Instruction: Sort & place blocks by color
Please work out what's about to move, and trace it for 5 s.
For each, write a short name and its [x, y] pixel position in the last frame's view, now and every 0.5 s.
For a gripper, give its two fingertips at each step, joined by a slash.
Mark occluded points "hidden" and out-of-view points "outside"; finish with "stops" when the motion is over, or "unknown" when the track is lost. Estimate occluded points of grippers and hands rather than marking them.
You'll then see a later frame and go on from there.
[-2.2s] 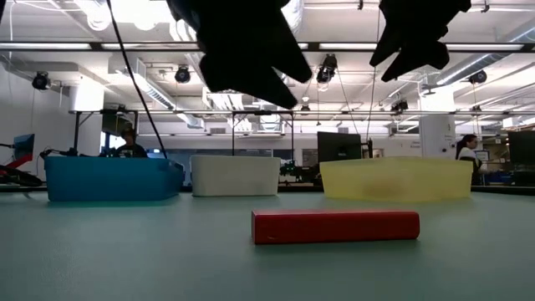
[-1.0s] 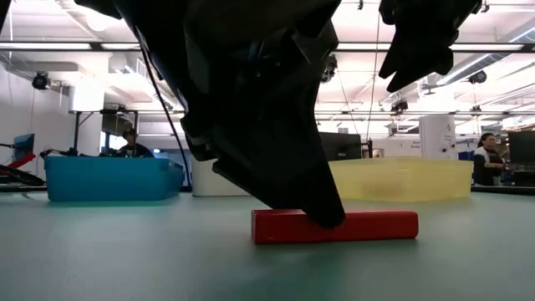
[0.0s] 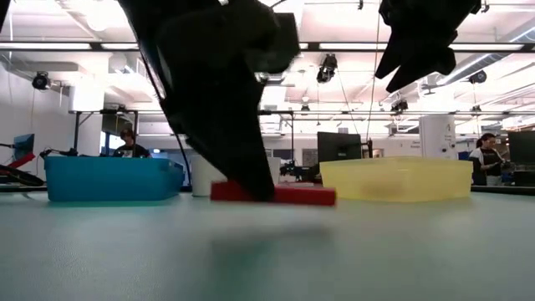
red rectangular block: [273, 194] [202, 176] [131, 157] hidden hidden hidden hidden hidden hidden hidden hidden
robot's left gripper: [261, 193]/[269, 192] [193, 140]/[198, 137] [112, 152]/[125, 151] [100, 170]/[114, 171] [99, 173]/[113, 174] [100, 170]/[119, 171] [161, 79]/[165, 62] [121, 77]/[121, 76] [104, 59]/[104, 58] [97, 4]/[97, 4] [100, 13]/[100, 13]
robot's right gripper: [378, 80]/[388, 92] [374, 79]/[387, 92] [372, 79]/[387, 92] [371, 79]/[387, 92] [371, 79]/[387, 92] [371, 79]/[387, 92] [334, 34]/[342, 48] [332, 43]/[336, 52] [361, 54]/[362, 59] [376, 23]/[375, 27] [398, 38]/[396, 42]

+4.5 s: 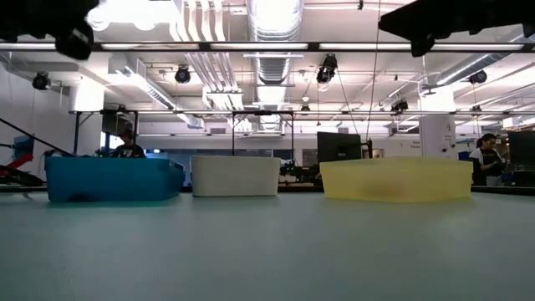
robot's left gripper: [97, 4]/[97, 4] [100, 13]/[100, 13] [86, 46]/[86, 46] [79, 46]/[79, 46] stops
robot's right gripper: [376, 23]/[375, 27] [398, 38]/[396, 42] [415, 33]/[412, 37] [418, 24]/[416, 27] [409, 55]/[406, 60] stops

